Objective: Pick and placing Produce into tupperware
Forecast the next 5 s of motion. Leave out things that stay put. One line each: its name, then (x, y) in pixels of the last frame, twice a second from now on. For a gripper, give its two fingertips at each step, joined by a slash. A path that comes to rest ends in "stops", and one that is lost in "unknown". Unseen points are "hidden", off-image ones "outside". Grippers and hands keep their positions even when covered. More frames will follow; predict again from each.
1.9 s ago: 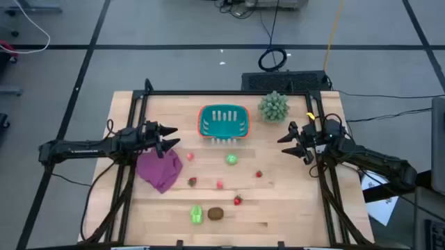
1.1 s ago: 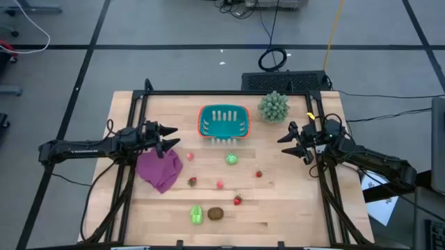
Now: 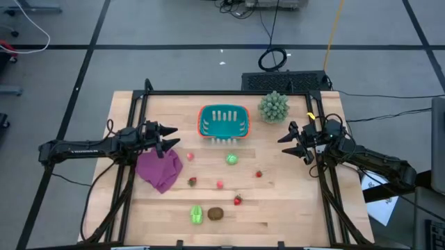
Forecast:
robot's left gripper: (178, 130)/(181, 140) (179, 131)/(180, 139) (178, 129)/(180, 137) (177, 126)/(178, 134) (177, 130)/(174, 141) (174, 126)/(169, 136) (174, 132)/(169, 146) (183, 145)/(183, 162) (180, 150)/(186, 165) stops
robot's right gripper: (281, 152)/(277, 144) (281, 152)/(277, 144) (280, 147)/(277, 139) (283, 145)/(280, 136) (300, 151)/(293, 141) (288, 159)/(282, 148) (270, 171)/(266, 160) (260, 168)/(257, 157) (266, 172)/(264, 162) (263, 180)/(261, 171) (259, 176)/(258, 167)

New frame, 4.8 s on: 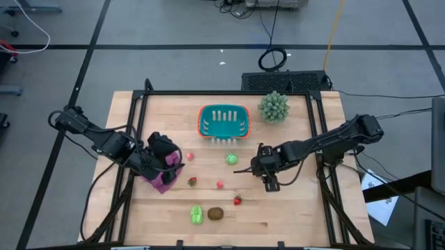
robot's right gripper: (261, 178)/(260, 169) (258, 177)/(257, 168) (259, 178)/(257, 170) (259, 179)/(257, 171) (260, 178)/(258, 169) (260, 176)/(259, 171) (260, 175)/(259, 171) (252, 172)/(251, 168) (229, 143)/(228, 139) (226, 110)/(226, 106) (226, 118)/(226, 114)

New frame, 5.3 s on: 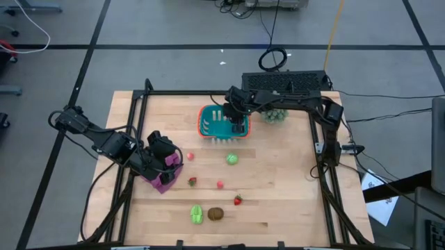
robot's right gripper: (229, 120)/(230, 116) (232, 122)/(232, 119) (233, 124)/(233, 121) (232, 123)/(232, 120) (232, 124)/(232, 119) (231, 123)/(231, 117) (231, 143)/(230, 136) (234, 173)/(232, 166) (235, 166)/(233, 159) (237, 167)/(234, 154) (234, 169)/(231, 157)

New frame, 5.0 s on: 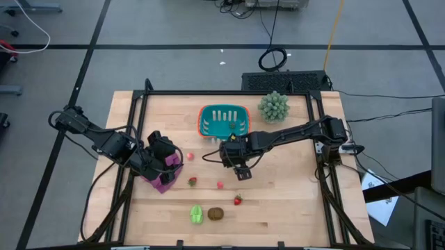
small red strawberry: (232, 125) (232, 125) (232, 125) (232, 125) (232, 125) (228, 131) (225, 119) stops
teal basket with orange rim: (224, 122) (224, 122) (224, 122) (224, 122) (223, 122) (221, 124) (217, 112) stops
green toy cabbage half: hidden hidden hidden (229, 160) (229, 160) (229, 160) hidden (230, 160) (231, 162) (230, 162) (220, 160)

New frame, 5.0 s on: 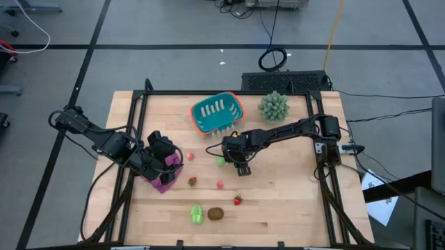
robot's right gripper: (234, 164)/(233, 158) (233, 164)/(232, 158) (230, 162)/(229, 158) (217, 141)/(216, 136) (212, 107)/(213, 102) (211, 107)/(211, 102) (212, 111)/(212, 107) (214, 111)/(215, 107) (214, 112)/(215, 106) (214, 111)/(215, 104) (226, 115)/(226, 106)

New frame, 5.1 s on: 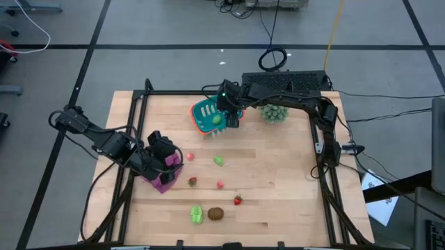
robot's left gripper: (178, 149)/(184, 164) (178, 149)/(184, 164) (178, 148)/(184, 164) (178, 148)/(184, 164) (178, 147)/(183, 164) (172, 143)/(177, 159) (172, 142)/(176, 159) (169, 139)/(173, 156) stops
robot's right gripper: (226, 113)/(226, 104) (231, 124)/(231, 116) (228, 145)/(227, 136) (228, 156)/(227, 148) (222, 157)/(222, 145) (217, 161)/(220, 149) (212, 160)/(219, 150) (213, 159)/(221, 151) (218, 164)/(225, 156) stops

